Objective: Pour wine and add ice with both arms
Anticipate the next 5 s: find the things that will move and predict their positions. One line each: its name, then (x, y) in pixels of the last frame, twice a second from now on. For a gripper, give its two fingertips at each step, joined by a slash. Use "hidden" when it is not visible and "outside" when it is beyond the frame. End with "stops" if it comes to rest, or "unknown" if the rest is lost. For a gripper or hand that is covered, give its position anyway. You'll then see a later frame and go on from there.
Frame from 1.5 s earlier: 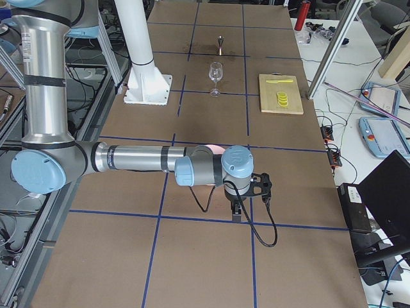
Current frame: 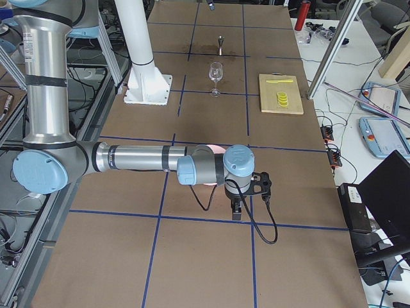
robot's left gripper: (212, 7)/(212, 11) (204, 18)/(206, 23) (200, 31)/(201, 36) (205, 38)/(206, 45) (207, 44)/(208, 51) (212, 42)/(214, 48) (218, 41)/(220, 47) (220, 42)/(222, 48) (221, 44)/(223, 49) (223, 46)/(223, 48) (224, 43)/(224, 44)
robot's right gripper: (234, 192)/(235, 215) (237, 185)/(239, 207) (240, 179)/(242, 201) (243, 162)/(244, 183) (246, 147)/(245, 167) (245, 137)/(243, 157) (244, 133)/(241, 152) stops

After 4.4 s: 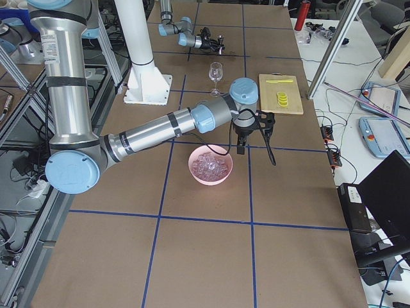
steel jigger: (220, 46) (222, 42) (223, 38) (224, 35) (224, 32) (225, 28) (224, 31) (224, 36) stops
robot's left gripper: (222, 46)/(223, 48) (223, 44)/(224, 46) (225, 38)/(225, 39) (226, 33)/(226, 34) (227, 30)/(227, 31) (227, 30)/(227, 31) (226, 34)/(226, 36) (226, 39)/(225, 41) (227, 42)/(226, 44) stops
robot's right gripper: (244, 133)/(241, 152) (244, 133)/(241, 153) (244, 134)/(241, 153) (239, 133)/(238, 151) (231, 134)/(229, 152) (225, 136)/(224, 154) (223, 139)/(221, 156) stops

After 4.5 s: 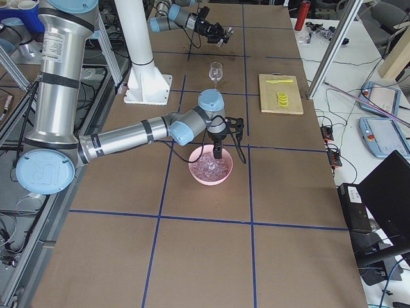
steel jigger: (225, 37) (224, 38) (223, 40) (221, 42) (220, 44) (219, 45) (218, 47) stops
robot's left gripper: (228, 40)/(227, 42) (229, 40)/(228, 43) (226, 43)/(225, 46) (224, 45)/(223, 48) (223, 46)/(222, 49) (223, 45)/(222, 49) (222, 46)/(221, 49) stops

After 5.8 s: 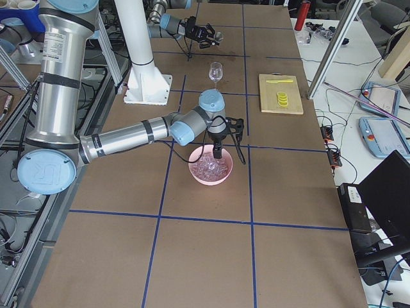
steel jigger: (217, 38) (217, 36) (217, 33) (216, 28) (216, 23) stops
clear ice cube: (208, 169) (208, 169) (208, 169) (208, 169) (208, 169) (208, 169) (208, 169) (208, 169) (209, 167) (211, 164) (215, 141)
robot's left gripper: (220, 41)/(219, 45) (222, 37)/(220, 41) (221, 36)/(219, 38) (219, 30)/(218, 32) (219, 25)/(218, 27) stops
robot's right gripper: (221, 139)/(219, 157) (222, 139)/(220, 156) (222, 138)/(220, 156) (222, 139)/(220, 156) (222, 139)/(219, 157) (218, 149)/(216, 166) (215, 155)/(212, 171) (212, 159)/(209, 174) (210, 165)/(209, 171) (211, 162)/(211, 166) (214, 141)/(214, 146)

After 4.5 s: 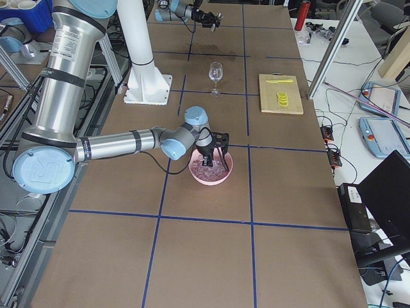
steel jigger: (217, 22) (217, 23) (216, 26) (216, 35) (217, 40) (217, 43) stops
clear ice cube: (211, 164) (215, 140) (220, 117) (223, 99) (223, 90) (223, 83) stops
robot's left gripper: (219, 24)/(218, 26) (219, 25)/(218, 27) (218, 29)/(217, 31) (218, 38)/(217, 39) (218, 45)/(218, 46) stops
robot's right gripper: (211, 162)/(211, 166) (214, 140)/(214, 145) (218, 114)/(218, 119) (221, 98)/(221, 102) (222, 85)/(221, 90) (222, 82)/(221, 86) (220, 81)/(219, 85) stops

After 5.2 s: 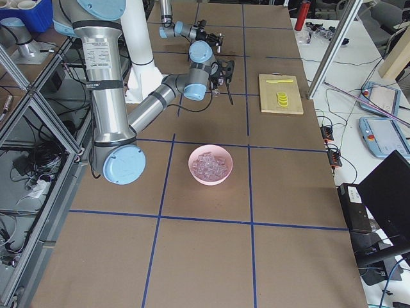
clear ice cube: (221, 81) (221, 82) (221, 82) (220, 82) (220, 82) (219, 80) (218, 79) (214, 72) (210, 63) stops
robot's left gripper: (221, 43)/(220, 45) (221, 43)/(220, 45) (221, 43)/(220, 46) (221, 42)/(219, 47) (220, 42)/(218, 48) (217, 38)/(213, 44) (213, 41)/(208, 46) (210, 38)/(205, 43) (210, 32)/(206, 37) stops
robot's right gripper: (218, 80)/(218, 84) (218, 80)/(218, 85) (218, 80)/(218, 85) (218, 81)/(217, 85) (217, 80)/(217, 85) (217, 80)/(216, 84) (216, 79)/(215, 83) (213, 71)/(212, 75) (207, 62)/(206, 66) (208, 61)/(207, 64) (210, 60)/(210, 64)

